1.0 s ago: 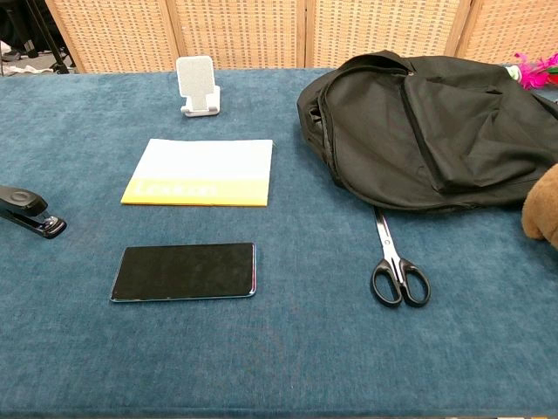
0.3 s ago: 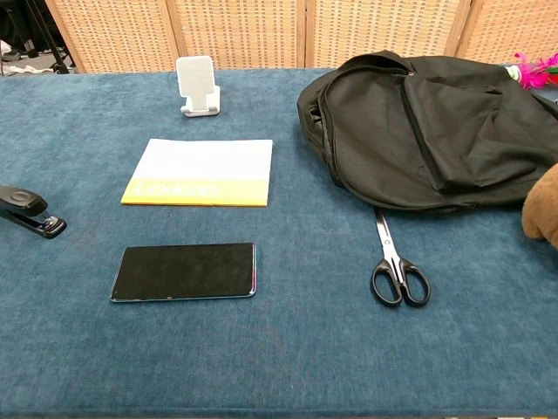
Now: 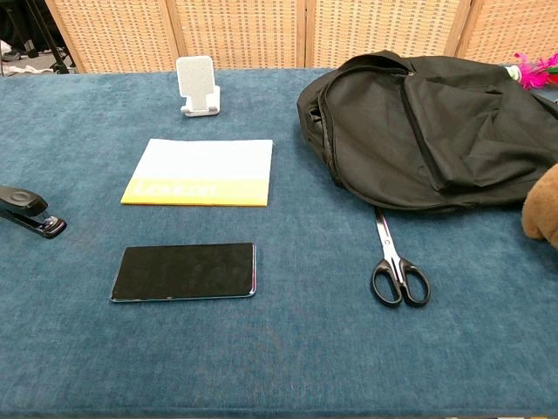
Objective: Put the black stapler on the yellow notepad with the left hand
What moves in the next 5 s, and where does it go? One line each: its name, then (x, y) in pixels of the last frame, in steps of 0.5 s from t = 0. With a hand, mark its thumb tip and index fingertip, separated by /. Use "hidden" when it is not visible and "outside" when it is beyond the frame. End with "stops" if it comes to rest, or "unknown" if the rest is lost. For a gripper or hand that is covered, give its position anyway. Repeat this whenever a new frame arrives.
black stapler: (22, 209) (22, 209) (22, 209) (22, 209) (22, 209) (22, 210) (20, 211) (17, 206) (25, 189) (73, 159) (123, 147)
left robot hand: outside (0, 179)/(5, 94) (0, 201)/(37, 120) (0, 219)/(48, 147) (0, 228)/(56, 171) (2, 227)/(55, 189) (13, 221)/(40, 200) (20, 211)/(34, 197) (28, 193)/(40, 181) (76, 164)/(86, 147) (127, 154)/(134, 135)

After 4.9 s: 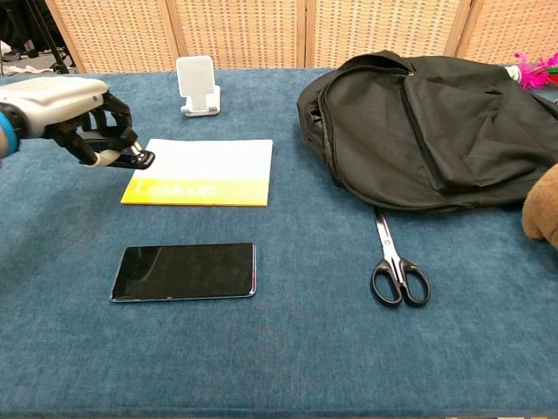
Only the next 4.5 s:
black stapler: (114, 148) (157, 143) (179, 154) (184, 159) (187, 166) stops
left robot hand: (118, 155)/(126, 136) (165, 148)/(170, 130) (189, 160)/(196, 140) (191, 164)/(202, 144) (193, 169)/(210, 128) (178, 174)/(203, 88) (109, 168)/(142, 77) (0, 196)/(39, 113) outside outside

